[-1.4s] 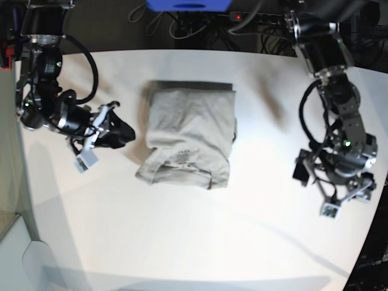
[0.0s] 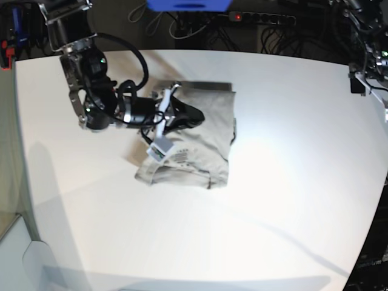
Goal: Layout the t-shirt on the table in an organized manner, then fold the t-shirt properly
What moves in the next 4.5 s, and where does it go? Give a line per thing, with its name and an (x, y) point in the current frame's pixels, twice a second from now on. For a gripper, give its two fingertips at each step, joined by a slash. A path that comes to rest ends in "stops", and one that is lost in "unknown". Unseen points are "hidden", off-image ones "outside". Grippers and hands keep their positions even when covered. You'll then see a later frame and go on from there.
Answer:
robot's left gripper: outside/(363, 90) outside/(356, 87) (379, 77)/(343, 75) (379, 58)/(344, 57) (358, 37)/(325, 33) (325, 12)/(295, 11) (291, 2)/(266, 5) outside (263, 11)/(245, 14) (257, 21)/(251, 22)
robot's right gripper: (203, 119)/(202, 121) (222, 105)/(220, 107) (215, 96)/(213, 99) (203, 57)/(202, 59) (199, 15)/(198, 18) (190, 10)/(189, 12) (180, 14)/(179, 15) outside (150, 15)/(149, 15) (140, 20)/(139, 20)

